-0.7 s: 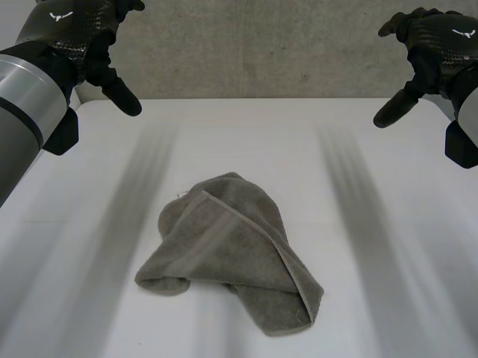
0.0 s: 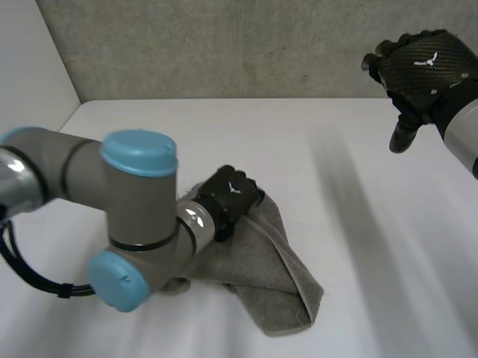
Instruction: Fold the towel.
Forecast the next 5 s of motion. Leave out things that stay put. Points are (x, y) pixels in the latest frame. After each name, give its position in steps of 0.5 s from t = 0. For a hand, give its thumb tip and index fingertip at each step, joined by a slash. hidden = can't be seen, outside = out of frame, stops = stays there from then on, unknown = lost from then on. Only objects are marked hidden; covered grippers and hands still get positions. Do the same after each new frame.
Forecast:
gray towel: (230, 250) (217, 233) (204, 217) (188, 197) (206, 131) (237, 139) (261, 212) (261, 212) (261, 212) (261, 211) (258, 171)
left robot hand: (226, 234)/(261, 196) (196, 196)/(227, 155) (165, 157)/(193, 113) (132, 117)/(154, 79) (94, 52)/(108, 25) (92, 89)/(103, 65) (117, 197)/(129, 170) (113, 201)/(125, 173) (113, 199)/(125, 172) (111, 198)/(124, 170) (76, 139)/(89, 104)
right robot hand: (397, 148)/(364, 67) (327, 206)/(307, 130) (258, 263)/(250, 192) (241, 269)/(238, 214) (298, 128)/(288, 90) (337, 120)/(318, 74) (355, 235)/(332, 175) (340, 239)/(308, 196) (332, 242)/(306, 207) (330, 239)/(309, 215) (380, 143)/(362, 120)

